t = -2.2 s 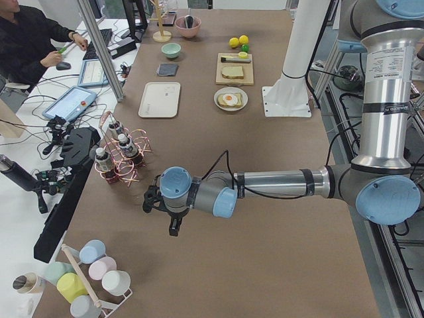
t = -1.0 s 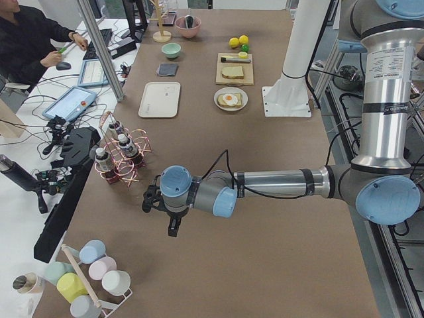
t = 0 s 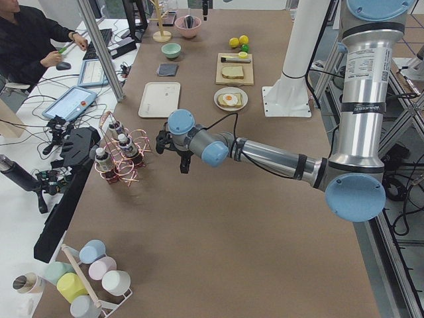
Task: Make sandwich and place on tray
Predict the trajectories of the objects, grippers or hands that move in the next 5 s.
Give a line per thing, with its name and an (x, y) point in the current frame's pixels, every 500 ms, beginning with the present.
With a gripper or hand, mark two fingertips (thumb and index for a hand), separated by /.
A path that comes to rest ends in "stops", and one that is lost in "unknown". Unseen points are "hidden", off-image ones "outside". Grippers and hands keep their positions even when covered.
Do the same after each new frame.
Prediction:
robot's left gripper: (187, 170)/(190, 151) (193, 144)/(196, 127) (204, 123)/(206, 108) (207, 118)/(209, 103) (205, 114)/(208, 98) (197, 108)/(202, 93) (200, 102)/(202, 86) (199, 107)/(201, 91) (201, 99)/(204, 83) (202, 97)/(205, 81) (197, 97)/(201, 82)
robot's right gripper: (206, 21)/(205, 16) (208, 39)/(208, 35) (216, 54)/(215, 50) (226, 65)/(225, 60) (227, 65)/(226, 61) (218, 57)/(217, 54) (216, 52)/(216, 50) (216, 52)/(217, 49) (220, 54)/(221, 52) (225, 58)/(225, 55) (229, 66)/(229, 62)

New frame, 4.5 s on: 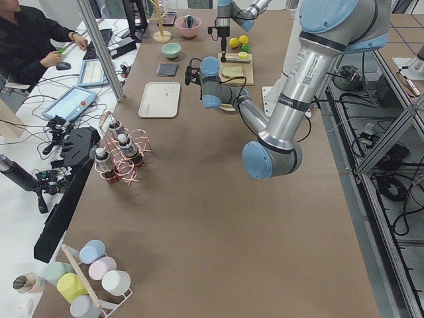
plain bread slice: (233, 72) (233, 72) (233, 72) (233, 72) (233, 72) (232, 72) (229, 75) (225, 79) (223, 82) (225, 86) (226, 90)
robot's left gripper: (202, 97)/(205, 81) (197, 97)/(201, 82) (197, 98)/(200, 82) (197, 98)/(200, 82) (197, 98)/(201, 82) (197, 98)/(201, 82) (196, 97)/(200, 82) stops
robot's right gripper: (224, 58)/(225, 55) (229, 66)/(229, 62) (232, 69)/(232, 66) (234, 70)/(233, 67) (234, 70)/(234, 68) (234, 69)/(234, 69) (229, 64)/(230, 64) (225, 71)/(225, 71) (225, 81)/(225, 81) (227, 90)/(227, 89) (227, 91)/(227, 91)

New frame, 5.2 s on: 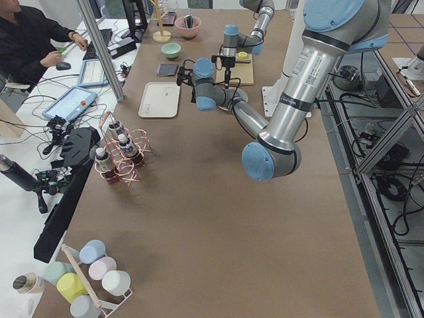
plain bread slice: (227, 91) (228, 93) (229, 94) (228, 94) (227, 95) (228, 95) (226, 93) (213, 86) (200, 80) (184, 77) (163, 81)
round white plate: (231, 99) (231, 99) (231, 99) (231, 99) (231, 99) (232, 98) (228, 95) (215, 89) (203, 83) (187, 80) (166, 83)
bread slice with fried egg: hidden hidden hidden hidden (230, 100) (231, 99) (227, 97) (214, 90) (202, 84) (186, 81) (165, 84)
robot's left gripper: (194, 99)/(197, 84) (197, 99)/(200, 84) (207, 104)/(209, 89) (220, 112)/(221, 101) (227, 114)/(228, 106) (231, 113)/(232, 107) (232, 109)/(232, 109) (229, 105)/(229, 105) (216, 98)/(216, 98) (194, 89)/(194, 89) (175, 94)/(175, 94)
robot's right gripper: (227, 90)/(227, 89) (220, 77)/(222, 74) (209, 61)/(212, 58) (208, 56)/(211, 53) (208, 54)/(211, 51) (208, 54)/(211, 51) (209, 52)/(212, 50) (210, 51)/(213, 48) (212, 47)/(215, 45) stops

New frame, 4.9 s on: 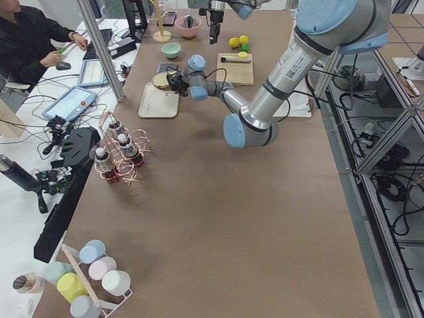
plain bread slice: (165, 79) (153, 87) (149, 94) (153, 94) (158, 94) hidden hidden hidden hidden (158, 93) (158, 93)
round white plate: (168, 82) (156, 90) (152, 97) (156, 98) (160, 98) stops
bread slice with fried egg: (166, 83) (155, 91) (151, 97) (155, 98) (160, 98) hidden hidden hidden hidden (161, 97) (161, 97)
robot's left gripper: (177, 93)/(177, 93) (165, 100)/(165, 100) (161, 106)/(161, 106) (165, 107)/(164, 106) (169, 106)/(168, 103) (162, 109)/(157, 95) (155, 109)/(151, 94) (156, 140)/(159, 124) (154, 183)/(160, 165) (163, 218)/(168, 196) (168, 238)/(174, 212)
robot's right gripper: (212, 45)/(216, 44) (212, 45)/(216, 44) (212, 46)/(215, 44) (212, 46)/(215, 44) (212, 46)/(215, 44) (211, 46)/(215, 44) (206, 43)/(209, 41) (203, 35)/(203, 29) (205, 16)/(204, 9) (204, 10)/(203, 4) (205, 8)/(205, 2)

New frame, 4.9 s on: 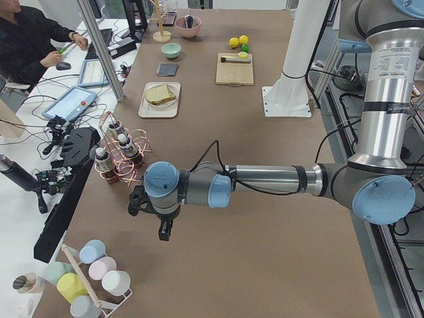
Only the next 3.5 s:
hand on the right: (80, 46)/(84, 50) (80, 46)/(84, 50) (80, 46)/(84, 50) (80, 46)/(84, 50) (82, 43)/(87, 45) (84, 40)/(90, 41) stops
robot's left gripper: (168, 235)/(173, 210) (168, 248)/(175, 222) (169, 249)/(176, 223) (169, 248)/(176, 223) stops
robot's right gripper: (204, 9)/(204, 2) (206, 4)/outside outside stops

